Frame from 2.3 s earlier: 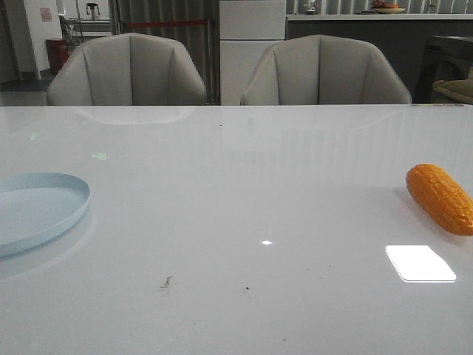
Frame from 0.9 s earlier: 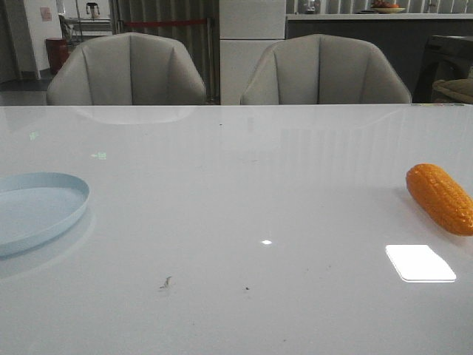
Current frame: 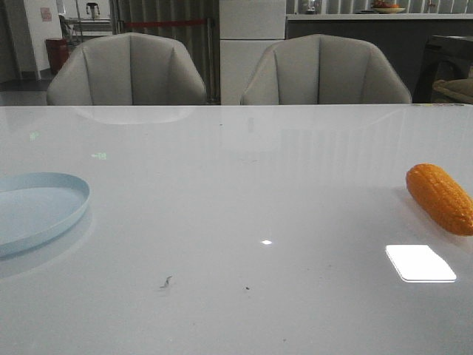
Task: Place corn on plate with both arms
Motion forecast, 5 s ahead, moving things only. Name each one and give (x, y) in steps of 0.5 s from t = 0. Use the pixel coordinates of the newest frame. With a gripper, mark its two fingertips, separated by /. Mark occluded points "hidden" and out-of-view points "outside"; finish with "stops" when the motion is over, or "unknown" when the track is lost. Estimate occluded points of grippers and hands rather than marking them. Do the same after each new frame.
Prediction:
light blue plate: (10, 214) (10, 214) (10, 214) (10, 214) (10, 214) (11, 215) (29, 213) (54, 167) (120, 122) (205, 141) (227, 206)
robot's left gripper: outside outside outside outside outside outside outside outside (45, 92)/(54, 89) (155, 130)/(164, 128) (173, 185)/(180, 186)

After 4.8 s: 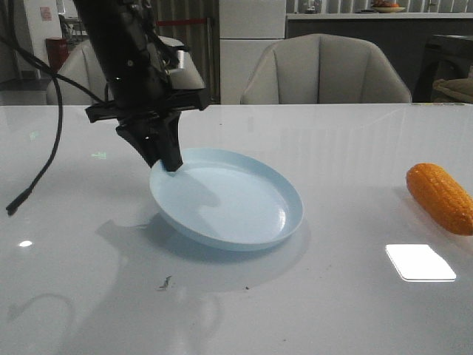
light blue plate: (226, 199) (228, 216) stops
robot's left gripper: (166, 177)/(174, 177) (156, 189)/(178, 191) (170, 195)/(214, 191) (147, 72)/(189, 77) outside outside outside stops
robot's right gripper: outside outside outside outside outside outside outside (459, 108)/outside (424, 176)/(472, 183) (417, 201)/(463, 208) (420, 217)/(458, 222)

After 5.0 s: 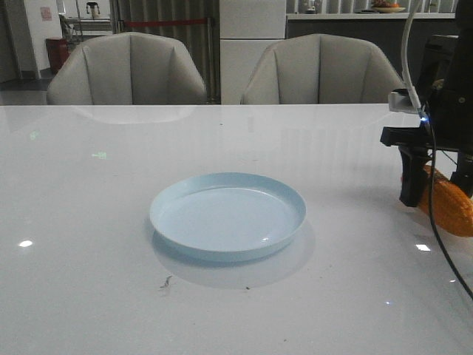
orange corn cob: (441, 201) (410, 104) (275, 68) (237, 120) (221, 177) (218, 198) (227, 194) (225, 196) stops
robot's right gripper: (420, 217)/(458, 222) (393, 118)/(427, 123) (233, 52)/(266, 65) (187, 157)/(221, 165) (196, 171)/(237, 176) (196, 121)/(231, 127) outside outside outside outside outside

